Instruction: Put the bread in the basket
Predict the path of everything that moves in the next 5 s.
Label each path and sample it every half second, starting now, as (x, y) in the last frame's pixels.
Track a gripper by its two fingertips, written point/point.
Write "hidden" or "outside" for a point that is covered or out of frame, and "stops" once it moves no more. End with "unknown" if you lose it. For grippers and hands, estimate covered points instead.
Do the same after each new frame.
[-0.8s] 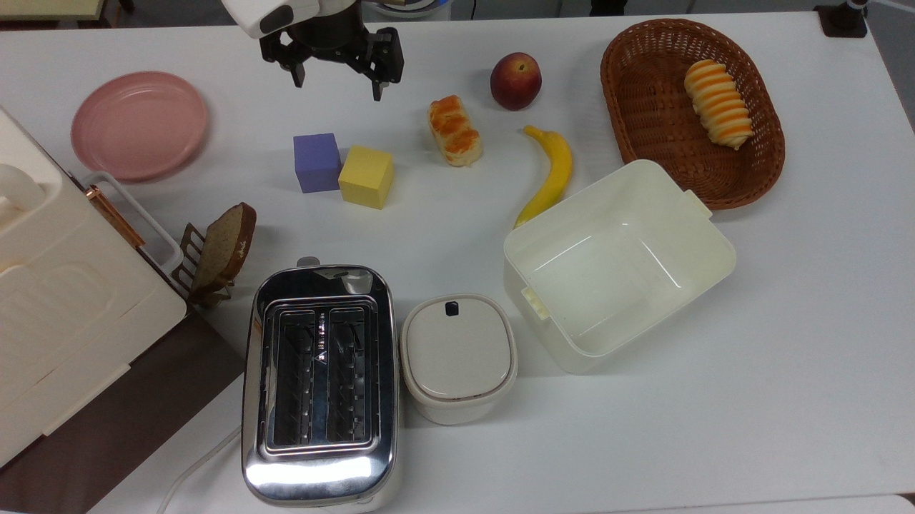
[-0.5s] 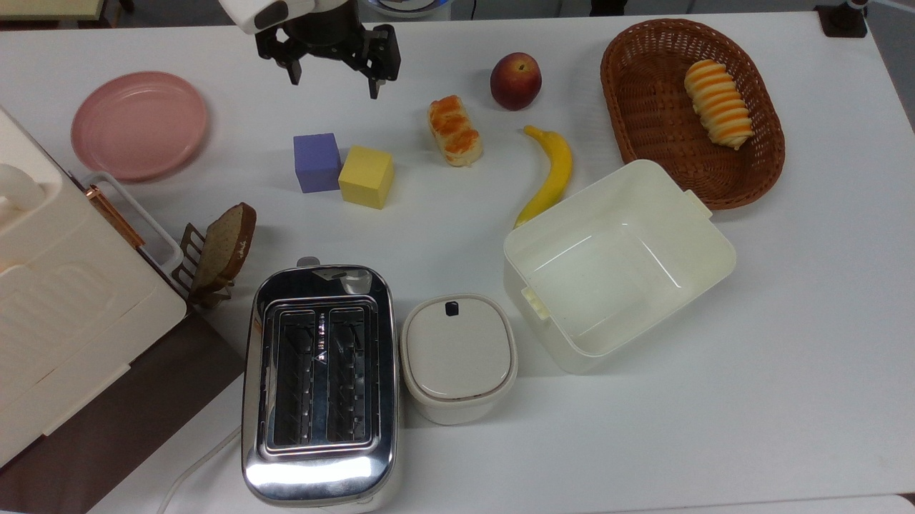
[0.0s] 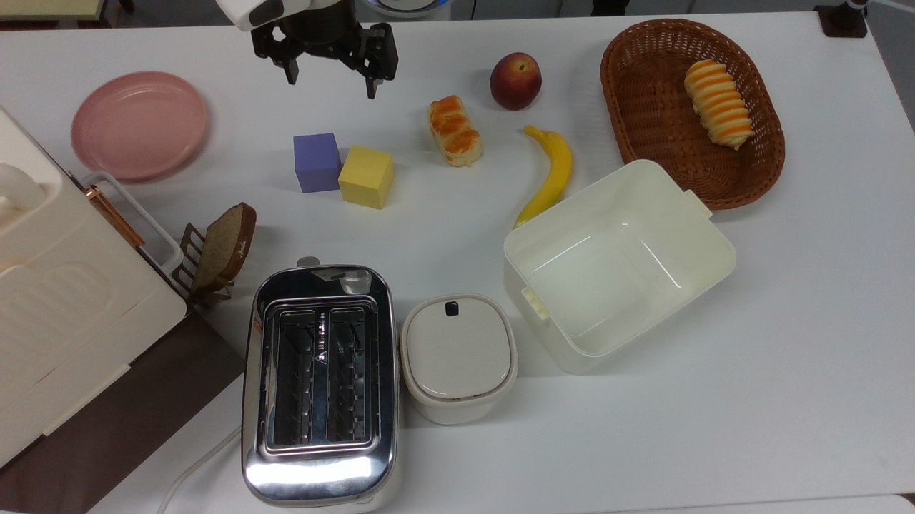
golden bread roll with toasted top: (455, 130) (455, 130) (455, 130) (455, 130) (455, 130) (455, 130) (455, 130) (455, 130) (458, 125) (514, 110) (624, 118)
gripper: (298, 79)/(369, 91) (300, 84)/(370, 96) (301, 86)/(371, 98) (317, 88)/(388, 98) (326, 86)/(395, 95) (348, 99)/(417, 105) (431, 112)/(492, 106) (447, 134)/(502, 126) (446, 140)/(475, 136) (493, 120)/(501, 120) (640, 91)/(653, 92)

